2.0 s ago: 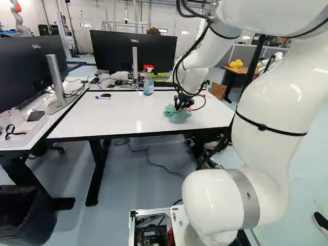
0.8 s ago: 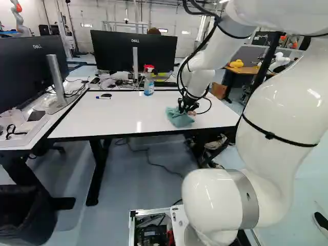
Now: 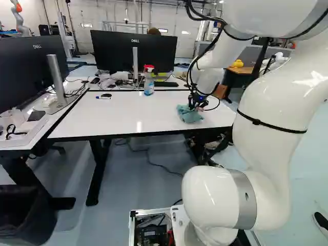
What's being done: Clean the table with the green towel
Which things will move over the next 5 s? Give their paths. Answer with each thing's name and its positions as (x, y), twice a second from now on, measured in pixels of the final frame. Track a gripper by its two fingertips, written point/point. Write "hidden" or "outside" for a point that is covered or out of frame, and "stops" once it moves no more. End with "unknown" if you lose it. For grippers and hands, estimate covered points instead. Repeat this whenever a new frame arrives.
green towel: (190, 114) (190, 111) (183, 110) (177, 110) (175, 113) (176, 116) (181, 119) (186, 118) (185, 117) (179, 115) (172, 114)
robot's right gripper: (191, 113)/(192, 114) (190, 110)/(191, 110) (184, 108)/(185, 108) (178, 108)/(179, 109) (175, 111)/(176, 112) (175, 116)/(177, 116) (182, 119)/(183, 119) (188, 118)/(189, 119) (187, 116)/(188, 116) (180, 110)/(181, 110) (172, 110)/(174, 110)

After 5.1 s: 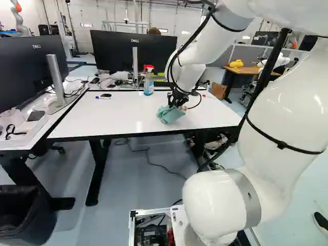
green towel: (171, 114) (163, 115) (159, 115) (161, 113) (167, 109) (174, 106) (179, 104) (185, 105) (190, 105) (190, 108) (190, 111)
robot's right gripper: (171, 110)/(172, 110) (163, 110)/(164, 110) (157, 110)/(159, 110) (158, 109)/(160, 109) (165, 102)/(166, 103) (173, 99)/(174, 99) (181, 99)/(182, 99) (188, 99)/(190, 99) (192, 99)/(193, 100) (191, 104)/(192, 105) (190, 109)/(191, 109)

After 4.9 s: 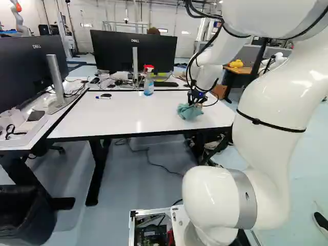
green towel: (190, 111) (189, 112) (188, 113) (193, 113) (198, 112) (194, 110) (189, 111) (186, 113) (183, 112) (178, 112) (173, 113)
robot's right gripper: (190, 108)/(191, 109) (190, 110)/(191, 110) (189, 114)/(190, 115) (195, 114)/(196, 115) (199, 112)/(200, 113) (194, 109)/(195, 110) (189, 111)/(190, 111) (185, 113)/(186, 113) (184, 110)/(185, 110) (177, 108)/(178, 108) (170, 109)/(172, 109)

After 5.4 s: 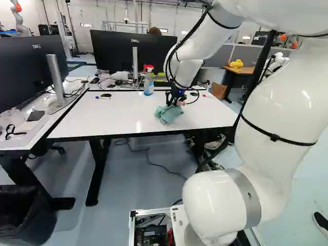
green towel: (169, 114) (169, 111) (167, 104) (162, 101) (156, 97) (149, 95) (144, 94) (141, 94) (141, 97) (141, 100) (141, 101)
robot's right gripper: (168, 110)/(170, 110) (168, 109)/(170, 109) (167, 100)/(168, 100) (162, 96)/(164, 96) (156, 93)/(157, 94) (149, 91)/(151, 91) (143, 89)/(144, 90) (140, 89)/(142, 89) (135, 87)/(148, 89) (134, 86)/(152, 89) (141, 88)/(159, 91)

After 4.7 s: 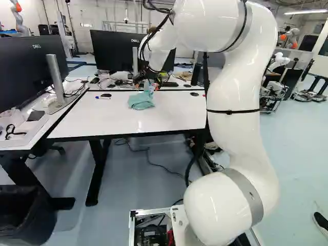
robot's right gripper: (137, 87)/(155, 90) (144, 89)/(162, 92) (149, 91)/(168, 95) (153, 94)/(172, 98) (155, 97)/(175, 101) (155, 98)/(176, 102) (156, 99)/(177, 103) (159, 101)/(179, 104) (162, 103)/(182, 106) (165, 106)/(186, 108) (167, 109)/(188, 110)

